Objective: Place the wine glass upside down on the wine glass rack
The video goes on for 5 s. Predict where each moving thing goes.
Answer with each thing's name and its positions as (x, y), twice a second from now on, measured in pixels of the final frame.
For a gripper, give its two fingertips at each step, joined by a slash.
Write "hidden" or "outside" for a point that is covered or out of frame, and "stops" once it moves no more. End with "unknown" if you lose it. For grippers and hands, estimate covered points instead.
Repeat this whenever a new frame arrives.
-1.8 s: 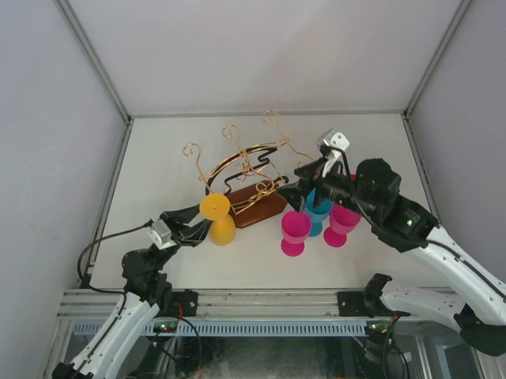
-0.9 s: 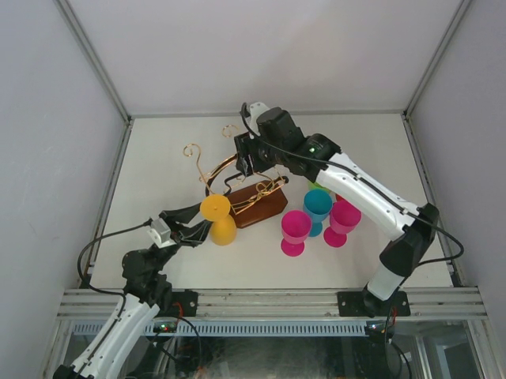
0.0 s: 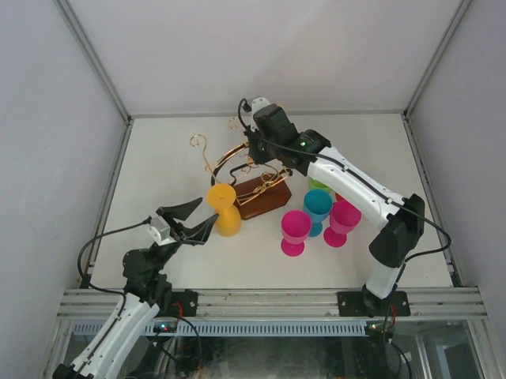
gold wire rack with wooden base: (255, 176) (263, 157) (261, 151) (260, 145) stops
yellow wine glass: (225, 211) (229, 185) (226, 176) (222, 167) stops
robot's left gripper: (203, 199)/(217, 213) (201, 197)/(216, 210) (188, 192)/(206, 201) (182, 192)/(199, 196) (181, 211)/(200, 204) (174, 217)/(196, 207) (182, 224)/(205, 213) (178, 210)/(200, 203) (176, 207)/(198, 205) stops
robot's right gripper: (253, 152)/(255, 151) (264, 134)/(265, 133) (259, 120)/(261, 119) (251, 113)/(265, 110) (282, 140)/(310, 130) (311, 176)/(342, 169) (327, 188)/(358, 185) (334, 198)/(364, 197) (302, 234)/(334, 226) (283, 243)/(316, 237) (283, 242)/(315, 238)

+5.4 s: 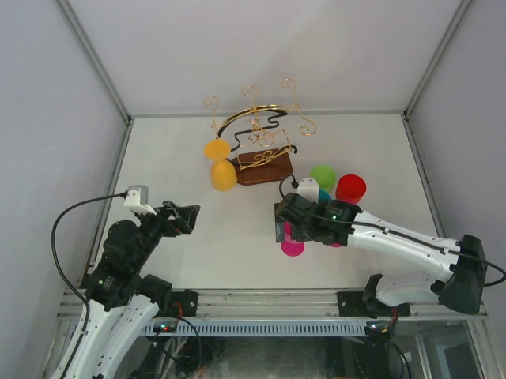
pink wine glass: (295, 231) (295, 230) (292, 230) (286, 227) (281, 210) (278, 202) (275, 203) (273, 203) (269, 210) (262, 220) (258, 228)
robot's left gripper: (175, 206)/(198, 206) (174, 207)/(198, 206) (173, 207)/(196, 206) (172, 210)/(195, 207) (199, 212)/(221, 215) (227, 208)/(246, 211) (239, 207)/(248, 209) (244, 206)/(244, 206) (238, 206)/(238, 206) (228, 213)/(228, 213) (226, 208)/(226, 208)
robot's right gripper: (281, 232)/(312, 229) (282, 228)/(312, 224) (285, 228)/(308, 224) (275, 226)/(298, 221) (280, 203)/(301, 200) (278, 202)/(298, 200) (277, 200)/(295, 198) (274, 204)/(292, 200) (274, 210)/(296, 203) (292, 210)/(315, 199) (310, 201)/(340, 188)

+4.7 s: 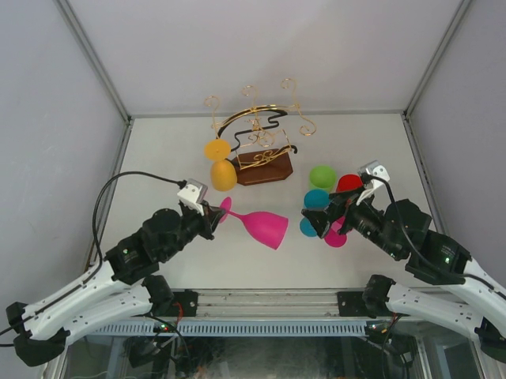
pink wine glass: (259, 226) (257, 233) (254, 249) (253, 263) (253, 273) (252, 283) (251, 280) (250, 274) (248, 268) (250, 246) (248, 230)
robot's left gripper: (224, 210)/(224, 210) (226, 210)/(226, 210) (226, 217)/(226, 217) (238, 239)/(238, 239) (245, 251)/(245, 251) (246, 248)/(246, 248) (245, 246)/(245, 246) (238, 215)/(246, 251) (213, 205)/(233, 234) (208, 207)/(230, 229) (219, 209)/(241, 230)
robot's right gripper: (303, 208)/(329, 194) (311, 202)/(341, 186) (293, 227)/(311, 196) (277, 252)/(282, 215) (263, 260)/(261, 236) (254, 254)/(253, 238) (252, 242)/(252, 241) (259, 237)/(259, 235) (272, 234)/(273, 233) (278, 216)/(279, 215) (274, 202)/(275, 201)

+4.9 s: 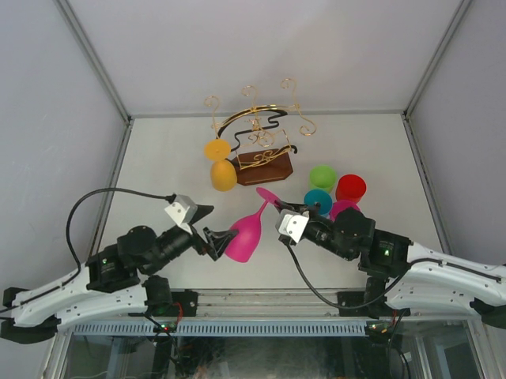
pink wine glass: (248, 230) (244, 233) (240, 238) (238, 238) (238, 243) (235, 245) (238, 237) (245, 221) (252, 206) (255, 193) (256, 175)
robot's left gripper: (216, 208)/(238, 230) (239, 207)/(259, 223) (255, 212)/(259, 216) (256, 214)/(257, 215) (248, 226)/(249, 227) (244, 226)/(245, 227) (248, 216)/(249, 216) (255, 200)/(256, 201) (262, 190)/(263, 191) (261, 181)/(262, 182) (262, 155)/(263, 156)
robot's right gripper: (274, 203)/(275, 202) (267, 207)/(268, 206) (264, 212)/(265, 211) (264, 211)/(265, 210) (269, 234)/(274, 215) (279, 242)/(287, 223) (291, 221)/(301, 205) (294, 223)/(304, 206) (296, 225)/(306, 209) stops

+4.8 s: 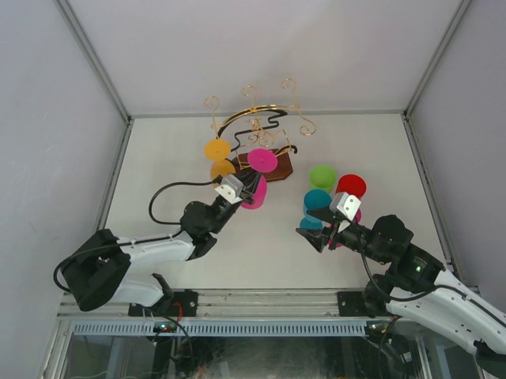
gold wire rack with wooden base: (259, 144) (259, 144) (259, 144) (259, 144) (260, 144) (262, 143) (264, 143) (264, 143) (265, 145) (268, 147) (272, 148)
yellow wine glass: (221, 166) (221, 166) (221, 166) (221, 166) (223, 166) (226, 167) (228, 167) (229, 167) (231, 169) (235, 172) (236, 172)
pink wine glass: (257, 178) (255, 168) (253, 167) (252, 165) (253, 163) (257, 159) (261, 156) (265, 154) (270, 155) (274, 158) (278, 160)
robot's left gripper: (263, 163)/(264, 164) (260, 151)/(261, 152) (256, 150)/(257, 150) (256, 147)/(257, 147) (256, 145)/(257, 145) (262, 140)/(263, 141) (266, 140)/(267, 141) (271, 137)/(272, 137) (280, 140)/(281, 141) (284, 143)/(285, 144) (288, 147)/(289, 148)

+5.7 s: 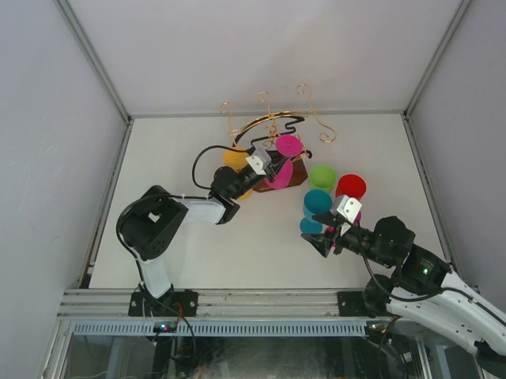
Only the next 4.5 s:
pink wine glass: (282, 162) (284, 164) (285, 166) (285, 168) (285, 170) (283, 173) (280, 174) (279, 172) (278, 170) (273, 173)
robot's left gripper: (291, 150)/(293, 152) (292, 152)/(293, 153) (294, 155)/(296, 158) (294, 158)/(296, 161) (293, 159)/(295, 163) (291, 163)/(292, 164) (284, 160)/(285, 161) (282, 158)/(284, 159) (279, 158)/(286, 165) (259, 170)/(274, 180)

